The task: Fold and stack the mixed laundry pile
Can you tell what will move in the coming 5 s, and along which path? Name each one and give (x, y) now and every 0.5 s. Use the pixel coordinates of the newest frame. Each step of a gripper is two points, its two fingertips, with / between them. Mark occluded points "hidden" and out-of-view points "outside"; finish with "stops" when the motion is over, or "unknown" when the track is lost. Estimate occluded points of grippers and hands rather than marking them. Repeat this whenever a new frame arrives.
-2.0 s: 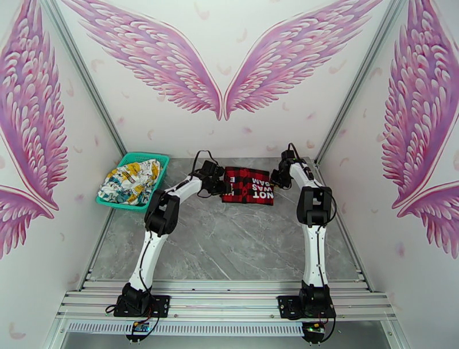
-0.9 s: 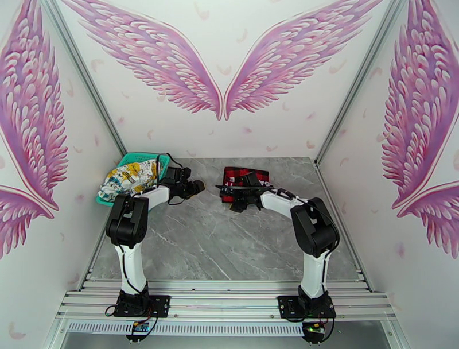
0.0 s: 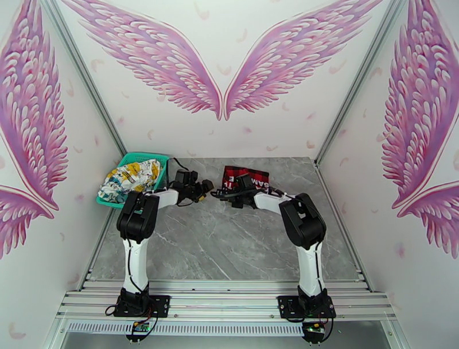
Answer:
red and black plaid shirt: (246, 184) (245, 185) (244, 185) (244, 187) (230, 184) (217, 182) (210, 184) (232, 208) (232, 212) (231, 211) (230, 205)
left gripper: (204, 199)/(212, 185) (214, 205)/(223, 182) (222, 201)/(229, 180) (224, 194)/(226, 190) (218, 187)/(218, 183) (211, 181)/(211, 176) (212, 183)/(213, 177) (248, 218)/(254, 205) (228, 202)/(230, 194) (215, 205)/(215, 198) (208, 217)/(208, 210)
right gripper: (232, 205)/(231, 201) (234, 205)/(233, 200) (235, 205)/(235, 200) (232, 204)/(234, 197) (223, 202)/(226, 193) (215, 200)/(218, 189) (221, 201)/(222, 189) (282, 216)/(275, 204) (267, 225)/(257, 212) (258, 224)/(250, 213) (254, 206)/(250, 199)

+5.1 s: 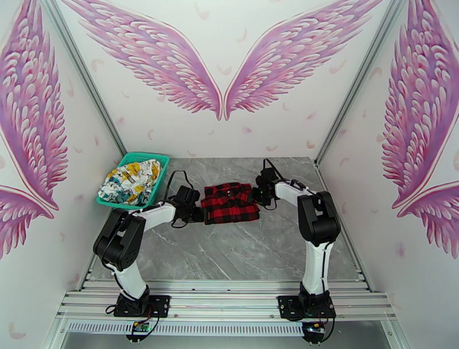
red and black plaid shirt: (230, 203) (230, 203) (229, 202) (227, 201) (226, 200) (255, 188) (289, 176) (298, 176) (306, 178) stops
left gripper: (207, 218)/(207, 212) (209, 210)/(209, 203) (207, 203)/(207, 196) (205, 203)/(205, 196) (204, 203)/(204, 196) (201, 199)/(201, 193) (200, 204)/(200, 197) (198, 201)/(197, 195) (191, 195)/(191, 188) (149, 183)/(147, 176) (141, 187)/(138, 179)
right gripper: (254, 202)/(250, 195) (262, 206)/(255, 197) (258, 213)/(248, 203) (255, 211)/(246, 203) (252, 209)/(245, 202) (272, 186)/(271, 181) (299, 174)/(298, 169) (299, 175)/(298, 169) (288, 179)/(288, 172) (257, 190)/(257, 184) (245, 195)/(245, 188)

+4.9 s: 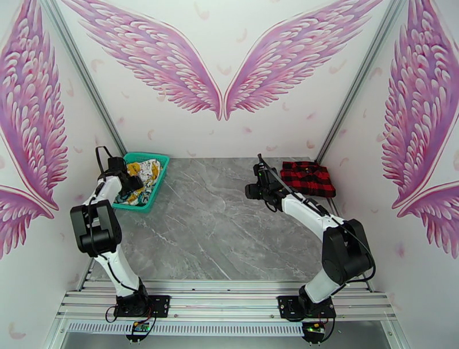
white, yellow and teal printed garment: (131, 183) (133, 182) (175, 183) (210, 187) (216, 203) (220, 215) (220, 215) (228, 209) stops
left gripper: (141, 189)/(138, 180) (140, 180)/(138, 176) (170, 167)/(169, 162) (194, 162)/(194, 157) (198, 195)/(198, 189) (199, 220)/(199, 214) (194, 219)/(194, 213) (196, 219)/(196, 213) (200, 225)/(200, 218) (200, 227)/(200, 222) (194, 218)/(194, 213)
right gripper: (245, 195)/(245, 188) (244, 196)/(244, 190) (252, 193)/(252, 186) (255, 195)/(256, 188) (242, 218)/(241, 210) (232, 231)/(230, 224) (237, 210)/(235, 205) (260, 201)/(258, 195) (263, 227)/(261, 220) (260, 240)/(258, 234) (263, 227)/(263, 222)

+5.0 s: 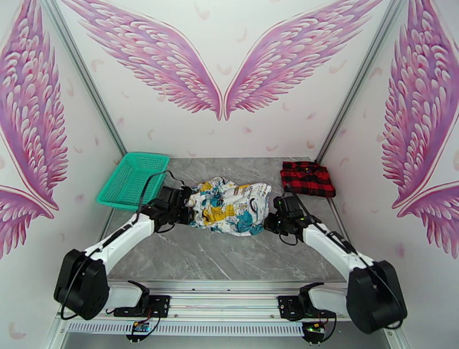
white, yellow and teal printed garment: (228, 207) (218, 205) (214, 198) (217, 202) (221, 207) (222, 208) (222, 210) (224, 213) (226, 218) (227, 219) (235, 215)
left gripper: (194, 218)/(194, 213) (173, 191)/(172, 185) (182, 149)/(181, 143) (188, 188)/(188, 181) (195, 228)/(195, 220) (201, 226)/(201, 219) (204, 230)/(204, 222) (203, 225)/(203, 218) (201, 208)/(201, 201) (199, 193)/(199, 187) (210, 189)/(209, 183)
right gripper: (263, 227)/(263, 222) (308, 189)/(311, 182) (285, 157)/(287, 151) (284, 189)/(286, 182) (283, 221)/(285, 213) (258, 210)/(259, 203) (254, 215)/(254, 208) (255, 211)/(255, 204) (247, 191)/(248, 184) (239, 182)/(240, 177) (257, 180)/(258, 174)

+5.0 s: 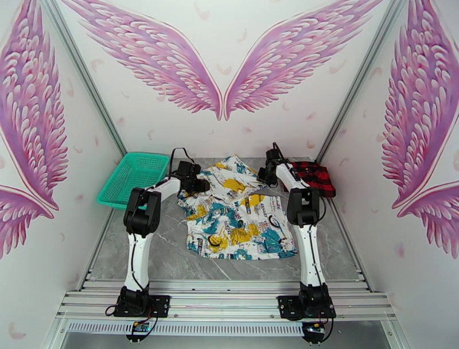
left gripper: (210, 189)/(209, 183) (189, 189)/(189, 182) (189, 188)/(188, 181) (188, 188)/(187, 181) (189, 194)/(188, 188) (192, 212)/(192, 205) (196, 229)/(196, 221) (204, 255)/(204, 247) (203, 253)/(203, 248) (203, 264)/(203, 251) (202, 264)/(202, 250)
right gripper: (257, 180)/(258, 174) (235, 193)/(235, 186) (222, 218)/(220, 210) (209, 243)/(204, 235) (208, 254)/(203, 245) (225, 243)/(222, 234) (243, 231)/(241, 224) (265, 238)/(266, 230) (288, 242)/(283, 236) (297, 250)/(289, 240) (297, 253)/(290, 243)

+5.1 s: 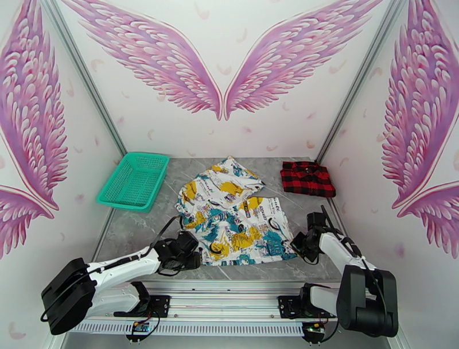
white, yellow and teal printed garment: (233, 218) (233, 218) (233, 218) (233, 217) (233, 216) (232, 209) (229, 198) (226, 189) (223, 188) stops
left gripper: (202, 264)/(202, 250) (202, 263)/(202, 251) (202, 262)/(202, 252) (201, 258)/(201, 252) (201, 254)/(201, 248) (197, 244)/(197, 238) (190, 220)/(189, 214) (182, 196)/(181, 191) (180, 190)/(179, 186) (183, 191)/(182, 186) (189, 192)/(187, 185)
right gripper: (297, 253)/(290, 244) (296, 252)/(291, 244) (295, 250)/(291, 244) (295, 244)/(292, 239) (297, 239)/(295, 234) (296, 223)/(294, 218) (281, 186)/(280, 182) (260, 154)/(258, 151) (248, 156)/(247, 153) (243, 164)/(241, 159) (240, 167)/(237, 161)

